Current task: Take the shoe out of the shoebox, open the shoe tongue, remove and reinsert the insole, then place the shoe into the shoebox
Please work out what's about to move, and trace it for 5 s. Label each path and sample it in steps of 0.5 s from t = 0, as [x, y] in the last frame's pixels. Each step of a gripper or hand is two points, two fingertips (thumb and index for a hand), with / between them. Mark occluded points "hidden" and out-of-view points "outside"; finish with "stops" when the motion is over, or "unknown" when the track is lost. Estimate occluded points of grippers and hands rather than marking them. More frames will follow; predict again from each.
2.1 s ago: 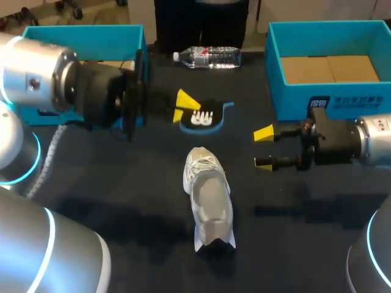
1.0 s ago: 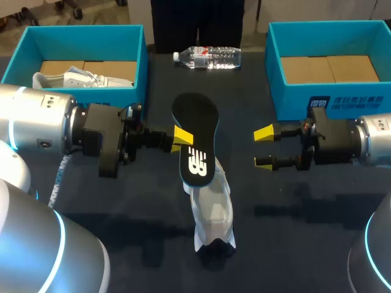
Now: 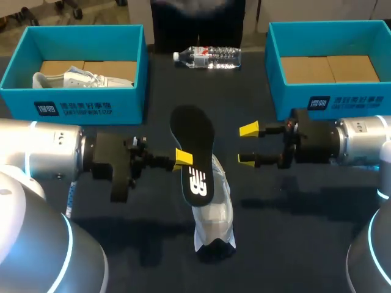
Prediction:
black insole with white logo: [194, 154] [200, 161] [205, 159] [203, 158] [204, 156] [205, 154] [206, 152] [206, 151] [206, 151] [209, 153] [211, 155]
clear plastic water bottle: [208, 57] [208, 57] [208, 57] [208, 57] [208, 57] [208, 57] [208, 57] [208, 57] [208, 57] [209, 56] [213, 49]
human hand on the left: outside outside outside outside outside outside outside outside [155, 11]/[151, 17] [158, 13]/[155, 20] [136, 23]/[130, 28]
human hand on the right: outside outside outside outside outside outside outside outside [234, 11]/[233, 28] [202, 39]/[209, 52] [210, 39]/[217, 56]
robot's left gripper: [191, 162]/[191, 163] [198, 168]/[197, 169] [203, 165]/[203, 166] [201, 166]/[201, 166] [201, 163]/[200, 164] [202, 161]/[202, 162] [204, 161]/[203, 161] [204, 161]/[203, 162] [204, 161]/[204, 162] [194, 149]/[187, 161] [171, 134]/[161, 152]
robot's right gripper: [239, 135]/[238, 158] [222, 140]/[225, 162] [208, 141]/[217, 160] [203, 142]/[216, 160] [201, 144]/[213, 158] [200, 149]/[207, 156] [203, 150]/[206, 155] [204, 151]/[207, 155] [205, 153]/[206, 154] [209, 154]/[209, 155] [210, 157]/[210, 157]

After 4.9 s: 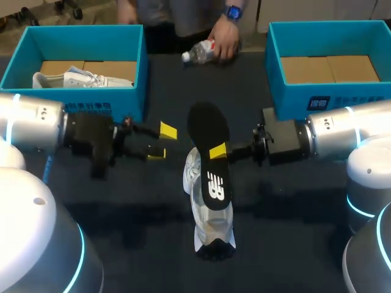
clear plastic water bottle: [211, 50] [217, 44] [224, 38] [230, 31] [239, 22] [245, 20] [247, 24] [248, 23] [253, 23] [258, 21] [255, 15]
human hand on the left: [135, 24]/[129, 29] [139, 21]/[132, 27] [142, 19]/[135, 25] [145, 17]/[137, 24] outside outside outside [167, 2]/[161, 5] [169, 11]/[164, 18] outside outside
human hand on the right: [209, 40]/[216, 58] [213, 34]/[222, 49] [217, 27]/[228, 40] [223, 20]/[235, 30] [232, 13]/[243, 21] [239, 10]/[250, 18] [240, 14]/[254, 22] [244, 12]/[256, 21] [249, 12]/[261, 21] [253, 9]/[265, 17] [251, 3]/[263, 13]
robot's left gripper: [175, 136]/[165, 154] [168, 127]/[160, 150] [174, 109]/[154, 129] [193, 97]/[164, 114] [225, 81]/[189, 96] [241, 79]/[201, 87] [231, 87]/[191, 97] [212, 90]/[176, 111] [193, 101]/[163, 124] [183, 103]/[161, 128] [176, 110]/[162, 135]

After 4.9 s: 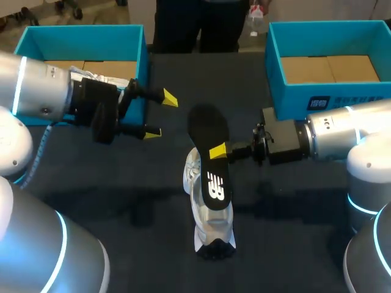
black insole with white logo: [211, 156] [211, 156] [211, 156] [211, 156] [211, 156] [211, 155] [211, 154] [202, 165] [191, 175] [190, 183] [188, 184]
robot's left gripper: [175, 105]/[161, 132] [174, 118]/[165, 141] [184, 128]/[182, 150] [202, 131]/[203, 149] [210, 133]/[210, 142] [213, 136]/[213, 141] [214, 139]/[214, 141] [208, 142]/[208, 143] [196, 161]/[195, 163] [191, 162]/[191, 164] [193, 170]/[193, 172]
robot's right gripper: [210, 156]/[210, 157] [210, 156]/[210, 157] [210, 156]/[210, 157] [210, 156]/[210, 157] [210, 156]/[210, 157] [210, 156]/[210, 157] [210, 156]/[210, 157] [224, 155]/[227, 161] [239, 151]/[241, 154] [243, 158]/[249, 146] [245, 169]/[249, 141]

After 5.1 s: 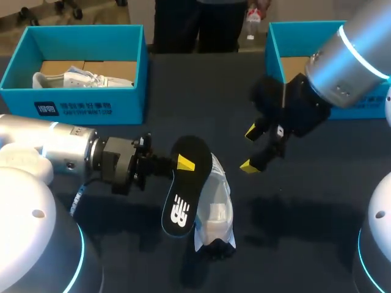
black insole with white logo: [187, 184] [188, 198] [187, 214] [185, 228] [188, 233] [191, 230] [191, 225] [193, 223] [196, 222] [200, 222] [205, 222]
human hand on the left: outside outside outside [179, 8]/[173, 17] [181, 10]/[178, 20] [164, 20]/[162, 27] stops
robot's left gripper: [193, 170]/[193, 172] [199, 192]/[198, 194] [199, 202]/[199, 205] [196, 211]/[195, 213] [200, 219]/[199, 221] [204, 217]/[203, 220] [205, 215]/[204, 217] [206, 216]/[206, 219] [205, 216]/[205, 218] [211, 216]/[211, 219] [215, 217]/[215, 219]
robot's right gripper: [245, 170]/[249, 141] [256, 195]/[251, 159] [258, 202]/[251, 166] [250, 225]/[242, 189] [247, 228]/[241, 194] [243, 229]/[239, 196] stops

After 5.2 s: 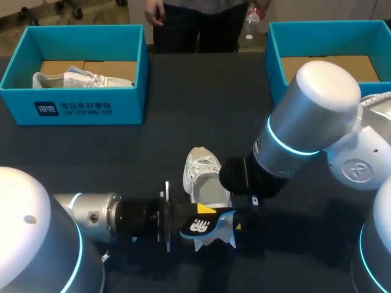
black insole with white logo: [207, 222] [209, 220] [211, 217] [213, 215] [214, 210] [214, 206] [217, 203] [218, 202] [217, 200] [216, 196] [217, 195]
robot's left gripper: [215, 215]/[215, 217] [218, 215]/[219, 217] [216, 211]/[217, 214] [217, 210]/[217, 212] [216, 205]/[216, 207] [215, 206]/[216, 208] [219, 203]/[220, 206] [222, 197]/[223, 207] [224, 204]/[224, 206] [222, 201]/[222, 203] [225, 194]/[225, 206]

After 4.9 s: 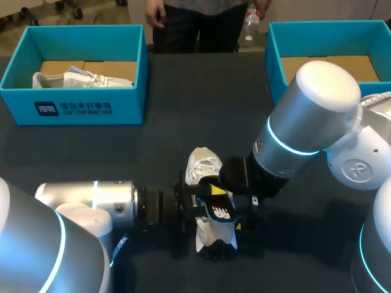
robot's left gripper: [225, 196]/[225, 206] [226, 204]/[226, 207] [224, 203]/[224, 205] [226, 197]/[226, 208] [225, 207]/[224, 209] [227, 201]/[227, 204] [223, 198]/[222, 210] [220, 202]/[220, 204] [229, 200]/[227, 210] [221, 199]/[217, 214] [218, 198]/[212, 215]
robot's right gripper: [240, 228]/[237, 196] [240, 228]/[237, 196] [240, 228]/[237, 196] [240, 228]/[237, 196] [240, 228]/[237, 196] [240, 228]/[237, 196] [240, 228]/[237, 196] [240, 228]/[237, 196] [240, 228]/[237, 196] [240, 228]/[237, 196] [253, 220]/[247, 189]

